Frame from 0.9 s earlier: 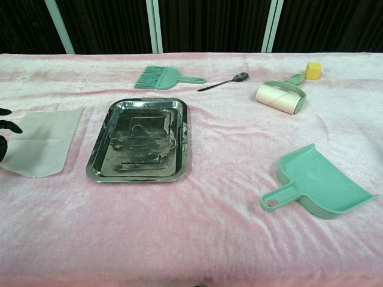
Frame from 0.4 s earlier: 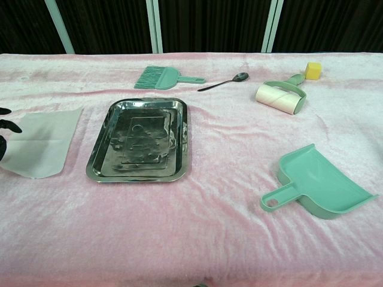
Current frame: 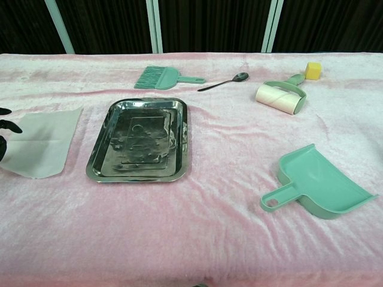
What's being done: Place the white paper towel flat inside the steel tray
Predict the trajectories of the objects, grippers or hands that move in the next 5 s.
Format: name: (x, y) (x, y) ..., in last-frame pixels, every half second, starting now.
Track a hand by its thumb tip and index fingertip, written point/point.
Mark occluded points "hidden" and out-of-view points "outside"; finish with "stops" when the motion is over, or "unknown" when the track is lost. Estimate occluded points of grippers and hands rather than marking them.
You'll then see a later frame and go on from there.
white paper towel: (39, 142) (39, 135) (40, 98) (88, 70) (114, 96) (123, 127) (123, 135) (136, 132) (142, 132) (144, 134) (141, 136)
five-fingered robot hand: (0, 167)/(0, 160) (0, 135)/(0, 130) (10, 63)/(12, 58) (55, 15)/(57, 12) (72, 57)/(75, 55) (72, 112)/(77, 110) (70, 137)/(75, 135) (84, 137)/(89, 134) (93, 143)/(97, 140) (97, 143)/(100, 139) (98, 151)/(99, 146)

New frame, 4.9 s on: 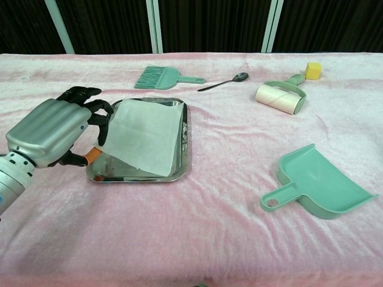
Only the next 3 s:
white paper towel: (142, 136) (136, 139) stops
five-fingered robot hand: (99, 149)/(101, 145) (93, 159)/(94, 154) (97, 163)/(107, 145) (86, 160)/(103, 128) (58, 152)/(84, 112) (25, 142)/(58, 103) outside

